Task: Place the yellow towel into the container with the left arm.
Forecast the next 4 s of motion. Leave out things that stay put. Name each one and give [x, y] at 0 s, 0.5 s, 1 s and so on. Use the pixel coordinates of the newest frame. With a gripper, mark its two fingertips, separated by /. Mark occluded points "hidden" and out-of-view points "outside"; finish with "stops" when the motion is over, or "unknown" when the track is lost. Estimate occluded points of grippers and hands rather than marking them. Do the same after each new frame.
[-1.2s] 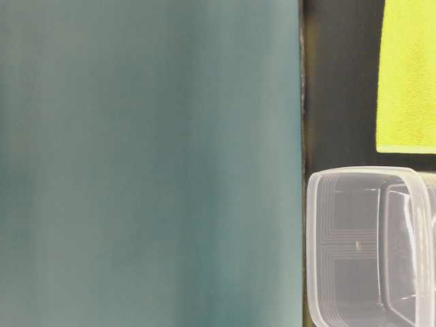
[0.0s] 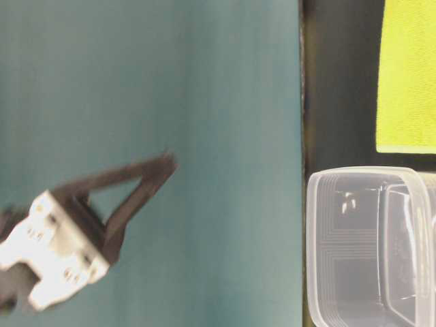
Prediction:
yellow towel: [410, 75] [410, 75] [410, 75] [414, 70] [306, 87] [247, 163] [285, 245] [361, 255] [393, 258]
black robot gripper: [168, 154]/[176, 164] [312, 61]/[315, 71] [423, 42]/[424, 55] [435, 40]/[435, 50] [289, 81]/[291, 86] [210, 170]/[213, 176] [244, 252]/[250, 260] [257, 269]/[273, 289] [187, 283]/[194, 313]

